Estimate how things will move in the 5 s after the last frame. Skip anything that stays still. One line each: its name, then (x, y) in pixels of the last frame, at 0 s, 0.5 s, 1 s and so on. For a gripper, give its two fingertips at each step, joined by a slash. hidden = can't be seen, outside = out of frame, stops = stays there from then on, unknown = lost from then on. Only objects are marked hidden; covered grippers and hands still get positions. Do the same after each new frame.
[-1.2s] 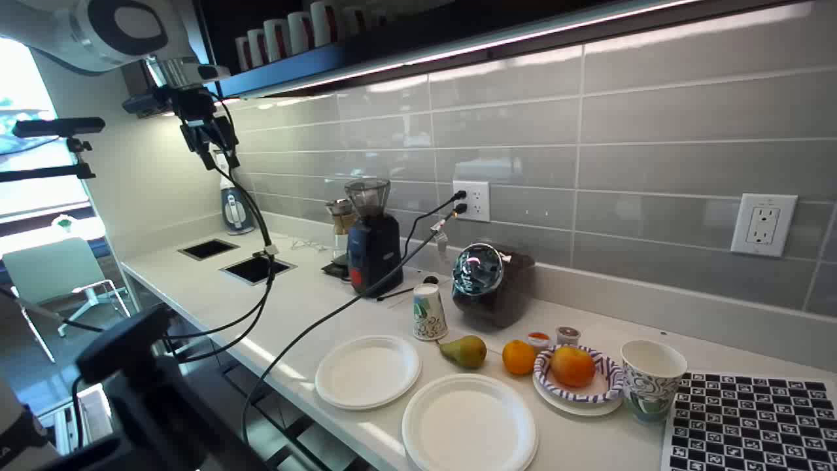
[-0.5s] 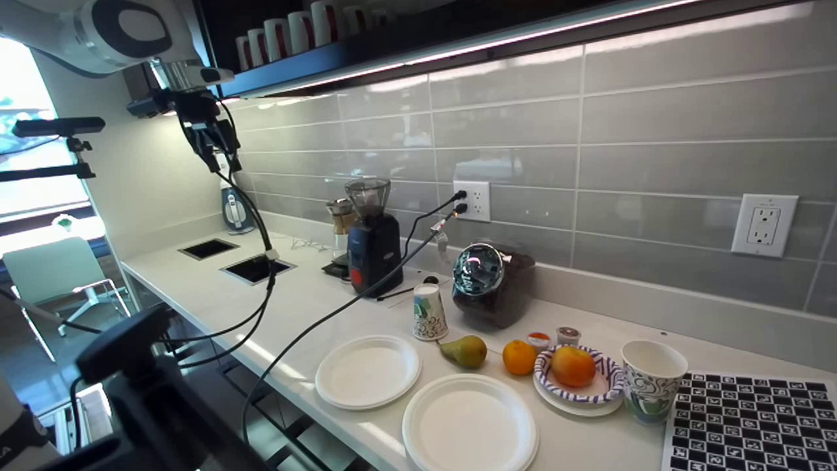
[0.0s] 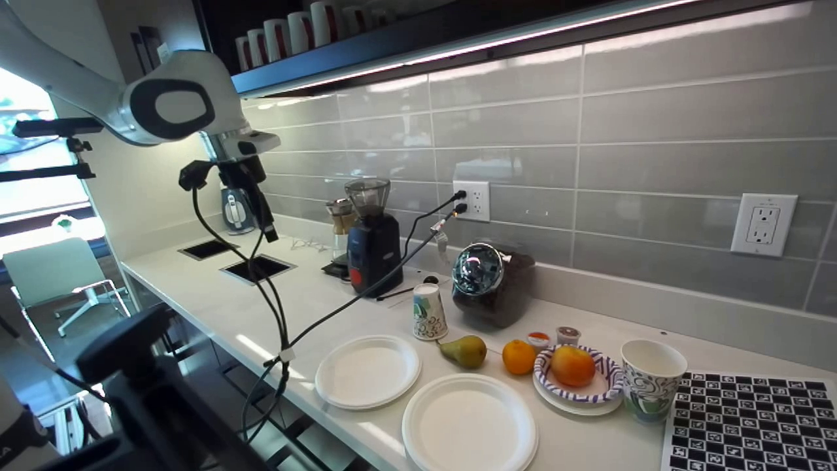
gripper: (273, 240)/(266, 229) (288, 268)/(285, 250) (295, 281)/(298, 261) (316, 343)/(334, 313) (345, 352)/(355, 319) (346, 357)/(356, 323) (347, 388)/(356, 352) (358, 409)/(363, 372) (368, 398)/(367, 361) (370, 410)/(369, 368) (371, 414)/(367, 370)

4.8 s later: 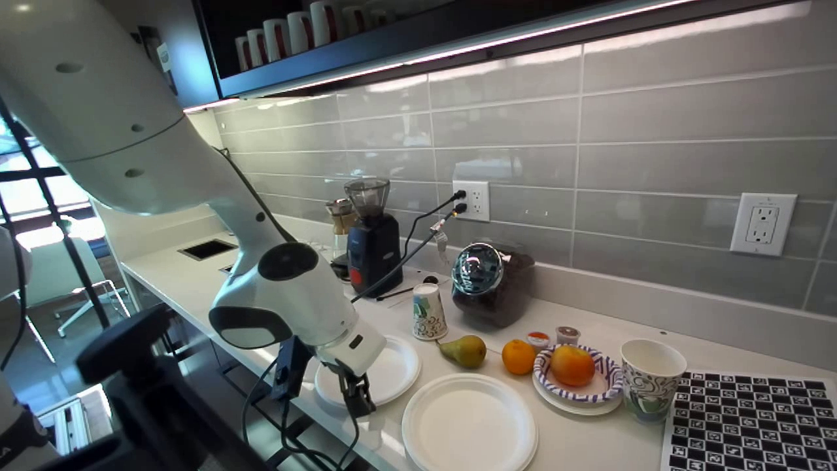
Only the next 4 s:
white paper plate: (368, 372) (368, 372) (368, 372) (368, 365) (368, 356) (371, 349) (376, 334) (380, 319) (392, 313)
gripper: (370, 409)/(368, 367) (369, 422)/(366, 377) (369, 418)/(365, 372) (370, 405)/(367, 372) (370, 384)/(369, 375) (371, 374)/(371, 372) (371, 353)/(370, 352) (368, 342)/(368, 340) (367, 325)/(367, 323)

